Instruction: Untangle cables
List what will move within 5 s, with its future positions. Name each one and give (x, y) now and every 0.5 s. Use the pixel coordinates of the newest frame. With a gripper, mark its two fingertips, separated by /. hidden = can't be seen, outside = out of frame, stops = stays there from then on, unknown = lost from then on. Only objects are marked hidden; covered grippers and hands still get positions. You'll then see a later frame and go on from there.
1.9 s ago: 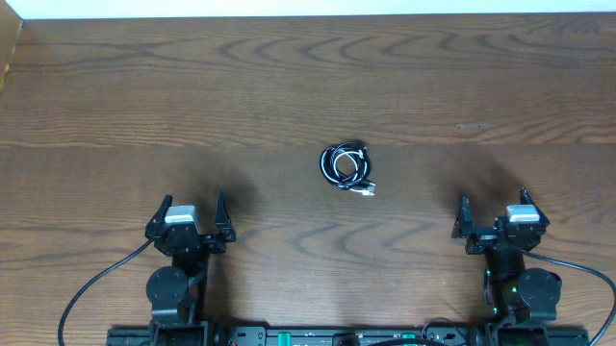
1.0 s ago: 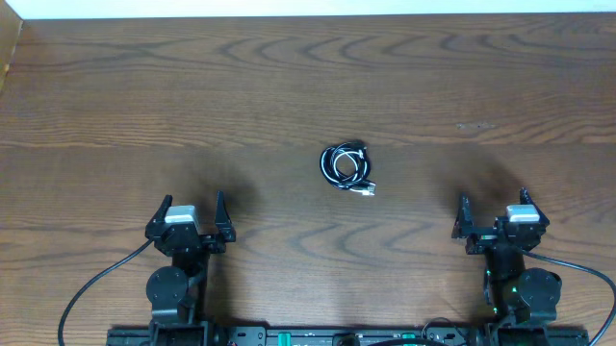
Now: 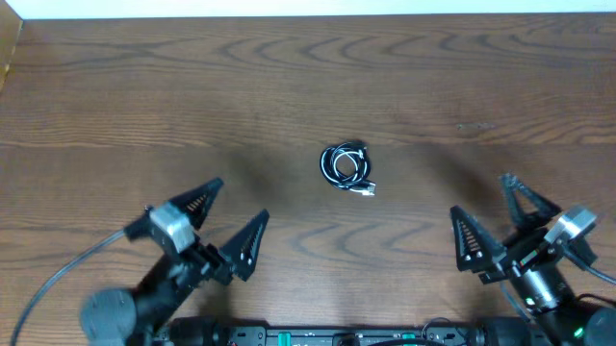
long black cable: (346, 166) (346, 166) (346, 166) (346, 164) (346, 162) (361, 173) (371, 178) (358, 152) (351, 178) (375, 196) (375, 198)
short black cable: (346, 166) (346, 166) (346, 166) (346, 164) (346, 162) (361, 178) (372, 189) (356, 176) (350, 161) (357, 174) (358, 176)
white cable: (347, 170) (347, 170) (347, 170) (347, 168) (346, 165) (361, 179) (372, 189) (354, 174) (351, 156) (361, 175) (364, 180)
robot's left gripper: (223, 181)/(266, 213) (245, 187)/(276, 181) (258, 208)/(289, 191) (261, 207)/(295, 194) (258, 206)/(292, 193) (258, 206)/(292, 193) (274, 204)/(304, 184) (269, 208)/(301, 189) stops
robot's right gripper: (453, 205)/(498, 178) (413, 167)/(444, 156) (359, 176)/(386, 179) (331, 185)/(349, 195) (344, 165)/(362, 176) (356, 172)/(356, 172) (360, 129)/(360, 129) (371, 65)/(371, 65) (436, 30)/(436, 30) (424, 111)/(460, 136) (439, 148)/(482, 160)

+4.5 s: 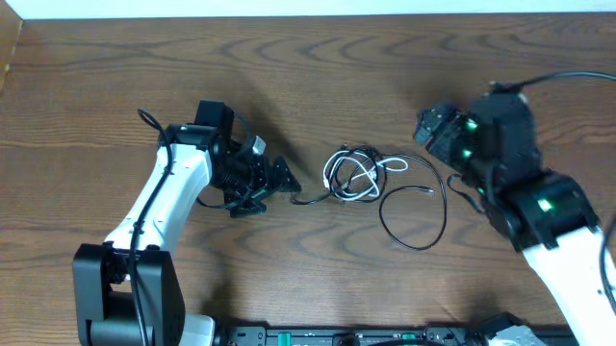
long black cable: (375, 196) (375, 198) (374, 199) (370, 196) (382, 143) (398, 102) (395, 104) (371, 107) (368, 121) (363, 124) (353, 125)
short black cable: (357, 174) (358, 176) (359, 177) (359, 175) (358, 171) (359, 172) (358, 166) (345, 166) (348, 176) (351, 181) (351, 180)
robot's left gripper: (266, 207)/(299, 189) (266, 208)/(299, 189) (267, 206)/(300, 188) (263, 205)/(297, 188) (263, 206)/(296, 188) (262, 206)/(296, 188) (263, 203)/(296, 186) (271, 203)/(305, 188) (273, 204)/(308, 189) (273, 208)/(307, 188) (268, 192)/(284, 155)
robot's right gripper: (424, 111)/(460, 136) (439, 148)/(482, 160) (414, 166)/(449, 164) (415, 164)/(415, 164) (415, 74)/(415, 74) (464, 9)/(464, 9) outside (415, 41)/(415, 41) (431, 88)/(431, 88) (388, 67)/(388, 67) (374, 72)/(374, 72)

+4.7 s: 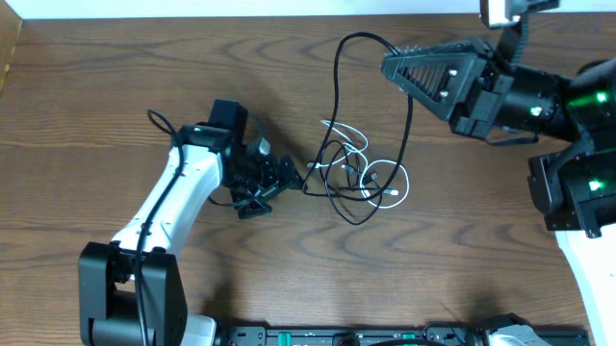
long black cable: (359, 122) (350, 127) (340, 131) (329, 139) (311, 162) (303, 167) (297, 168) (290, 167) (274, 160) (259, 153) (243, 135)
robot's left gripper: (271, 208)/(305, 187) (272, 189)/(281, 149) (289, 190)/(287, 142) (273, 139)/(274, 96) (259, 115)/(249, 57) (266, 121)/(253, 63) (269, 119)/(260, 79) (269, 114)/(264, 92) (267, 106)/(266, 101) (252, 87)/(252, 84) (214, 65)/(215, 63)
robot's right gripper: (384, 64)/(384, 64) (364, 67)/(364, 67) (359, 69)/(359, 69) (331, 86)/(331, 86) (297, 118)/(297, 118) (285, 118)/(285, 118) (269, 130)/(269, 130) (270, 122)/(270, 122) (270, 125)/(270, 125) (270, 133)/(295, 110) (334, 125)/(363, 117)

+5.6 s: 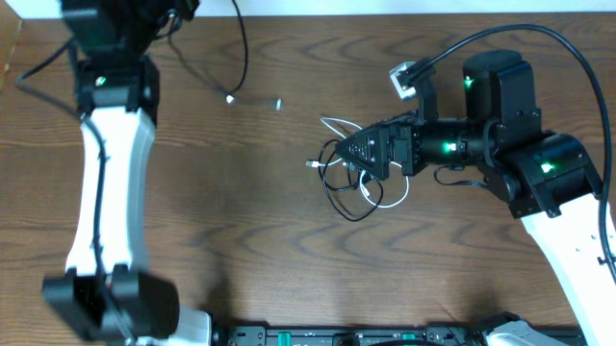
long black cable: (222, 60) (212, 66) (190, 85) (190, 87) (190, 87) (190, 87) (183, 79) (179, 73) stops
robot's left gripper: outside outside (41, 104)/(57, 66) (127, 99)/(128, 97) (227, 110)/(229, 109) (245, 115)/(246, 114) (231, 87)/(232, 87) (127, 43)/(131, 40) (195, 112)/(225, 88) (289, 164)/(323, 157) (283, 158)/(320, 161)
robot's right gripper: (338, 148)/(368, 135) (349, 181)/(383, 166) (360, 189)/(399, 175) (355, 194)/(394, 178) (341, 214)/(379, 190) (342, 216)/(380, 193) (343, 218)/(381, 195) (345, 214)/(385, 190) (424, 155)/(478, 164) (499, 159)/(552, 185) (504, 171)/(554, 200)

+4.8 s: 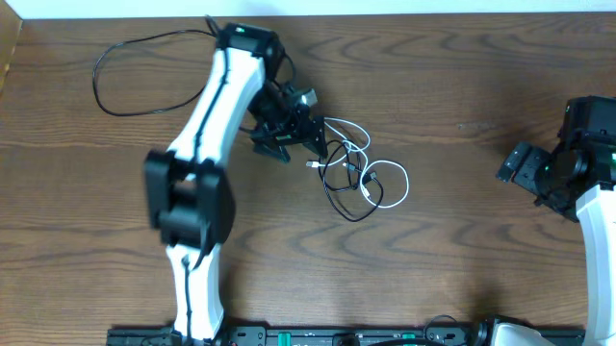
short black cable: (350, 180) (350, 180) (350, 180) (350, 180) (351, 170) (357, 129) (368, 113) (362, 137) (361, 160) (363, 171) (373, 173)
white cable: (360, 164) (360, 164) (360, 164) (360, 164) (355, 162) (336, 162) (332, 161) (338, 175) (355, 189) (357, 196) (360, 197)
robot's left gripper: (289, 159)/(325, 156) (290, 168)/(324, 166) (303, 172)/(329, 168) (304, 178)/(327, 174) (324, 179)/(326, 179) (351, 97)/(353, 97) (363, 61)/(364, 61) (400, 10)/(400, 9) (405, 49)/(405, 47) (371, 133)/(371, 130) (413, 75)/(413, 73)

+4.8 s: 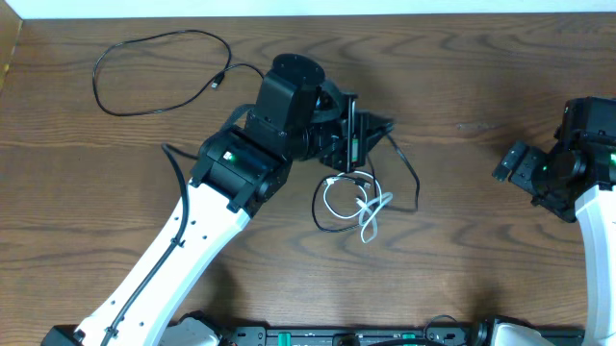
short black cable: (369, 183) (380, 158) (383, 154) (377, 164) (366, 142) (345, 117) (340, 109) (334, 102) (329, 97) (328, 98) (324, 101)
white cable: (359, 202) (361, 190) (362, 189) (360, 194) (351, 181) (333, 162) (326, 156) (318, 151) (313, 146) hidden hidden
robot's left gripper: (392, 122)/(392, 120) (404, 86)/(404, 84) (402, 107)/(402, 104) (398, 100)/(399, 98) (352, 41)/(352, 38) (347, 24)/(346, 21) (346, 23)/(346, 21) (331, 19)/(330, 16) outside outside outside
robot's right gripper: (501, 170)/(549, 200) (501, 170)/(549, 200) (501, 171)/(549, 200) (500, 126)/(541, 158) (394, 165)/(421, 171) (321, 162)/(361, 158) (306, 153)/(335, 151) (350, 141)/(389, 142) (293, 147)/(330, 146) (308, 133)/(315, 133) (296, 189)/(296, 189)

